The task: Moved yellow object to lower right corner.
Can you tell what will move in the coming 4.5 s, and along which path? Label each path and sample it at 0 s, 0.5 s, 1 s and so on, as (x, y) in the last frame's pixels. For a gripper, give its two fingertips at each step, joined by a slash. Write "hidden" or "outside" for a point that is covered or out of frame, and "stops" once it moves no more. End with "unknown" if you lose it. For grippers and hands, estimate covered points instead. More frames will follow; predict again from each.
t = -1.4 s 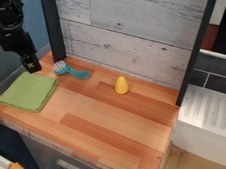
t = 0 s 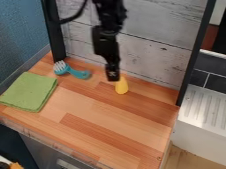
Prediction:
yellow toy corn: (121, 86) (121, 86) (121, 86) (121, 86) (119, 86) (117, 93) (117, 114) (122, 146) (124, 154) (124, 154)
black robot gripper: (113, 80)/(114, 69) (116, 85)/(118, 74) (118, 89)/(121, 80) (118, 89)/(121, 82) (116, 89)/(119, 83) (111, 100)/(116, 94) (107, 127)/(115, 119) (110, 163)/(120, 153) (113, 167)/(122, 160) (112, 163)/(120, 159)

